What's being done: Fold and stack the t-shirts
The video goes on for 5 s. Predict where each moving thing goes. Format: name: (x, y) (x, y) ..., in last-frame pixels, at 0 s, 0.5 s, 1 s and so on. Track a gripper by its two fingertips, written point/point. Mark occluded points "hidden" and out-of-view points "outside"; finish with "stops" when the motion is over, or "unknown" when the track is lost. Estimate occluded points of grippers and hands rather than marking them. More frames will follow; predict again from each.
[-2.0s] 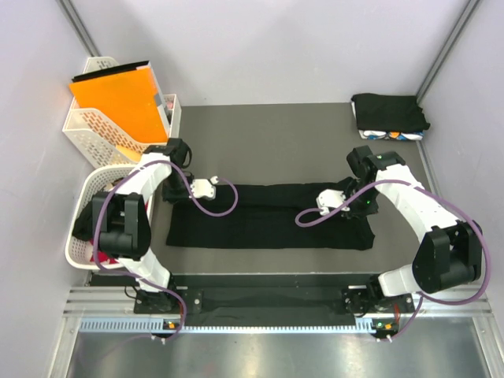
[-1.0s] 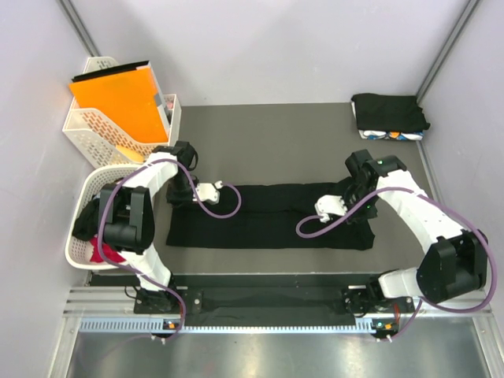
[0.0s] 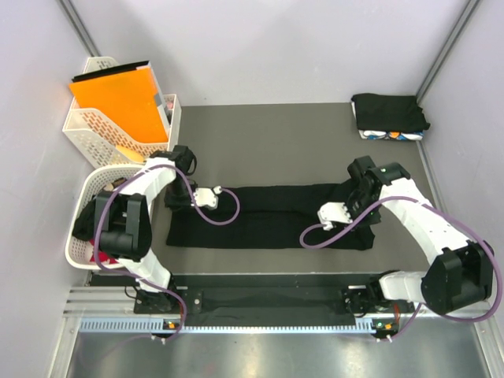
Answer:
robot's left gripper: (175, 211)/(175, 211) (174, 214)/(174, 214) (174, 214)/(173, 217) (173, 209)/(170, 221) (182, 166)/(183, 190) (191, 172)/(191, 196) (197, 172)/(197, 196) (201, 171)/(200, 196) stops
robot's right gripper: (361, 225)/(361, 225) (357, 227)/(357, 227) (354, 231)/(354, 231) (353, 241)/(347, 233) (336, 212)/(334, 202) (319, 203)/(318, 197) (318, 205)/(318, 199) (318, 205)/(318, 202) (318, 204)/(318, 204) (315, 206)/(315, 206) (306, 226)/(306, 226)

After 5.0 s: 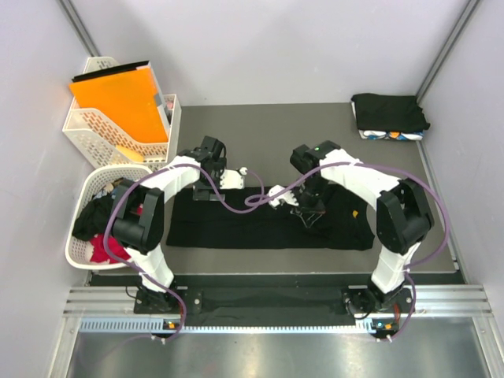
robot's right gripper: (307, 226)/(307, 226) (304, 235)/(302, 231) (312, 206)/(312, 199) (333, 165)/(336, 161) (337, 174)/(339, 173) (343, 181)/(345, 180) (350, 190)/(352, 190) (349, 189)/(352, 189) (349, 185)/(350, 185) (349, 190)/(349, 190) (355, 191)/(355, 191)

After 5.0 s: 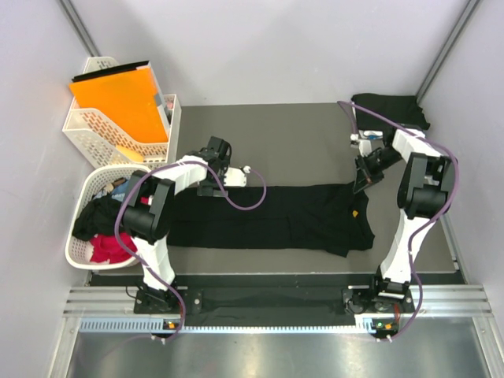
robot's right gripper: (355, 191)/(355, 191) (359, 195)/(359, 195) (360, 187)/(364, 186) (356, 184)/(359, 184) (355, 184)/(357, 184) (357, 185)/(357, 185) (359, 190)/(359, 190) (359, 190)/(362, 190) (363, 182)/(367, 181) stops

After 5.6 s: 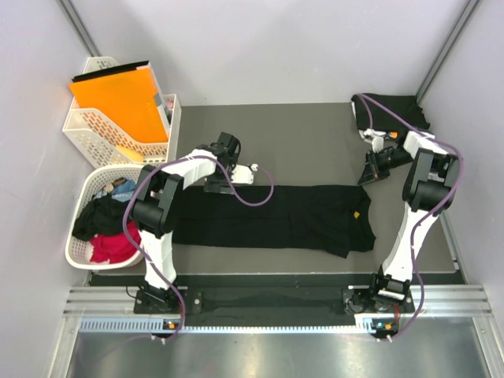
black t-shirt with yellow tag: (274, 217) (275, 217) (276, 217) (276, 217) (276, 217) (276, 217) (276, 217) (278, 212) (279, 197) (278, 193) (278, 193)
robot's left gripper: (213, 165)/(211, 189) (214, 166)/(211, 189) (213, 166)/(210, 189) (212, 165)/(211, 188) (217, 152)/(219, 176) (213, 159)/(215, 184) (210, 154)/(212, 179) (208, 151)/(208, 176) (206, 151)/(206, 177) (205, 154)/(205, 179) (207, 156)/(207, 182)
robot's right gripper: (358, 184)/(358, 184) (361, 185)/(361, 185) (365, 185)/(365, 185) (367, 179)/(372, 177) (360, 178)/(360, 178) (354, 191)/(354, 191) (353, 191)/(353, 191) (351, 176)/(351, 176) (342, 150)/(342, 150) (330, 134)/(330, 134) (336, 121)/(337, 121)

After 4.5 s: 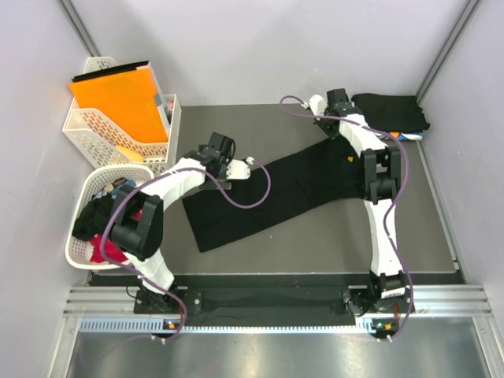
robot's left gripper: (204, 155)/(205, 180) (208, 156)/(208, 182) (214, 186)/(214, 186) (204, 207)/(204, 207) (204, 217)/(204, 217) (211, 228)/(211, 228) (215, 227)/(215, 227) (220, 197)/(220, 197) (218, 194)/(218, 194) (211, 184)/(211, 184) (208, 178)/(208, 178)
robot's right gripper: (330, 132)/(330, 132) (337, 121)/(338, 121) (370, 150)/(370, 150) (379, 141)/(379, 141) (378, 139)/(378, 139) (373, 142)/(373, 142) (363, 148)/(363, 148) (339, 156)/(339, 156) (336, 157)/(336, 157) (334, 152)/(334, 152) (326, 142)/(326, 142)

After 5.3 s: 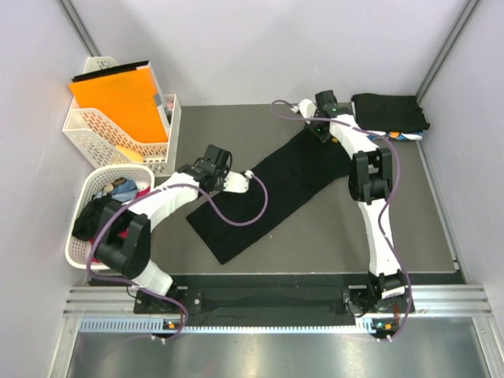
robot's left gripper: (203, 176)/(203, 176) (200, 172)/(200, 172) (204, 174)/(204, 174) (227, 150)/(228, 156) (256, 155)/(257, 170) (255, 144)/(259, 160) (258, 148)/(262, 162) (259, 153)/(265, 164) (259, 155)/(266, 164) (259, 157)/(263, 161) (261, 157)/(261, 157)
robot's right gripper: (320, 137)/(320, 137) (315, 132)/(315, 132) (323, 114)/(327, 111) (346, 159)/(348, 158) (361, 161)/(365, 159) (361, 164)/(365, 162) (361, 164)/(365, 161) (360, 163)/(365, 160) (360, 159)/(365, 156) stops

